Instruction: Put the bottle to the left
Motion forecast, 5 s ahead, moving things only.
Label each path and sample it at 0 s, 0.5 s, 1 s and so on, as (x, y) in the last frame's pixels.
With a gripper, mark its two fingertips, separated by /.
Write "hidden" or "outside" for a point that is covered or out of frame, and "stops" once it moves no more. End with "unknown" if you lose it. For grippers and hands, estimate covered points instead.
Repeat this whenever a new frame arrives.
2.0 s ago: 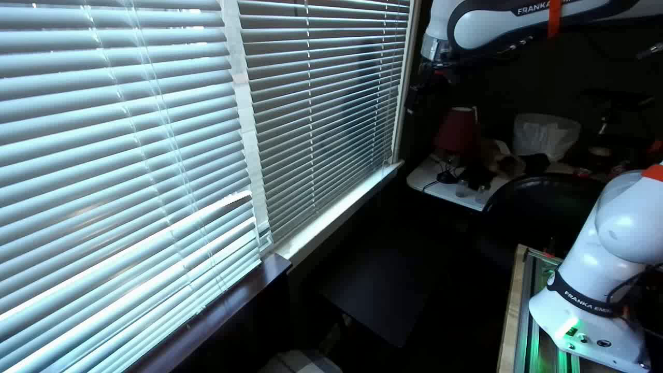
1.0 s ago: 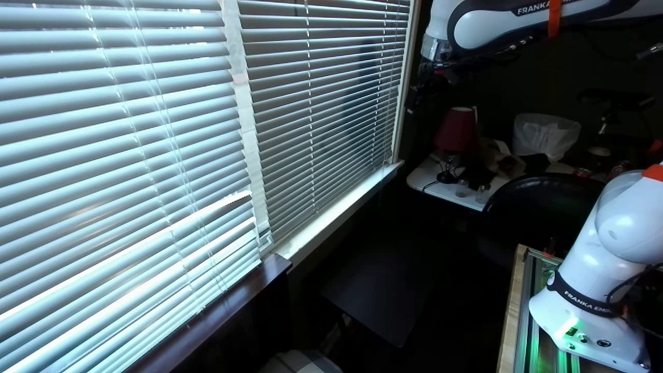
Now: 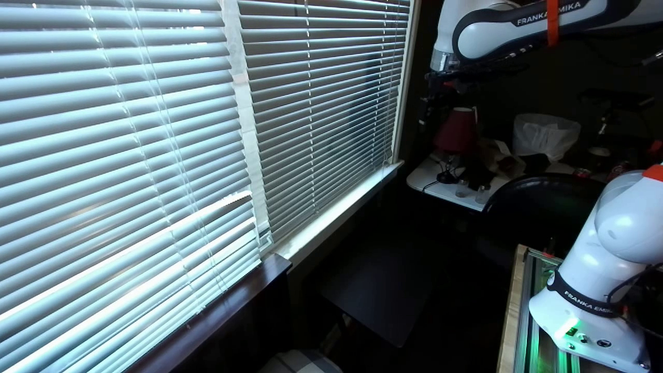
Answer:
gripper: (443, 121)/(424, 130) (461, 137)/(439, 144) (466, 148)/(442, 153) (467, 159)/(445, 162) (479, 170)/(456, 173) (482, 171)/(458, 174) (479, 173)/(457, 174) (472, 178)/(451, 177) stops

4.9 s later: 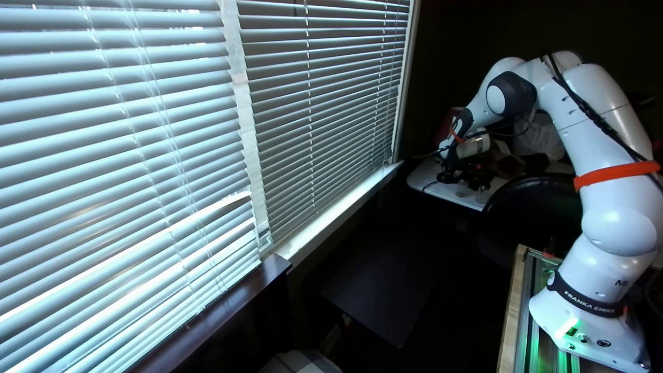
small bottle with silver cap: (462, 188) (462, 188) (462, 188) (462, 188) (461, 188) (460, 185) (458, 176) (448, 168) (444, 169) (438, 169) (425, 162)
gripper: (473, 181)/(454, 178) (472, 181)/(460, 179) (471, 181)/(460, 179) (475, 180)/(455, 177) (472, 181)/(453, 178) (467, 182)/(455, 181) (466, 173)/(456, 171) (458, 161)/(447, 160) (451, 162)/(440, 163) (448, 165)/(440, 168) (429, 152)/(423, 157)

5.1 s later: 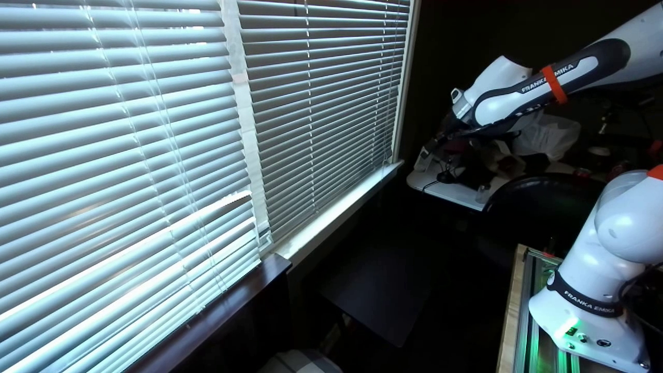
small bottle with silver cap: (423, 161) (407, 168) (382, 202) (376, 231) (374, 236) (372, 238) (370, 242) (366, 254) (362, 266) (359, 273) (354, 274)
gripper: (429, 152)/(423, 157) (415, 158)/(410, 163) (384, 191)/(384, 200) (375, 221)/(379, 233) (372, 229)/(377, 242) (372, 229)/(377, 241) (367, 231)/(371, 244) (357, 244)/(360, 257) (356, 260)/(359, 273) (359, 262)/(361, 274) (353, 263)/(355, 275)

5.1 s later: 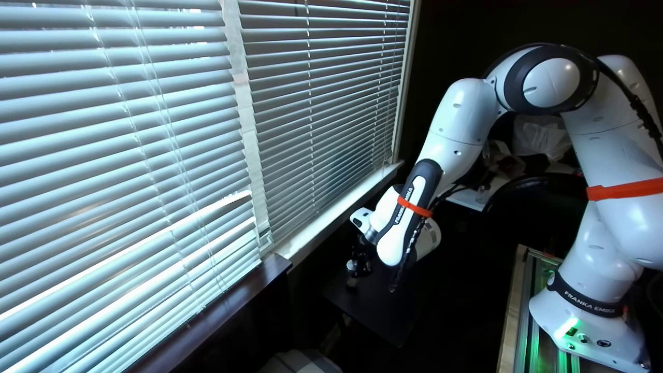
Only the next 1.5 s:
gripper: (351, 264)/(354, 276) (348, 263)/(353, 282) (366, 259)/(372, 281) (401, 257)/(403, 276)

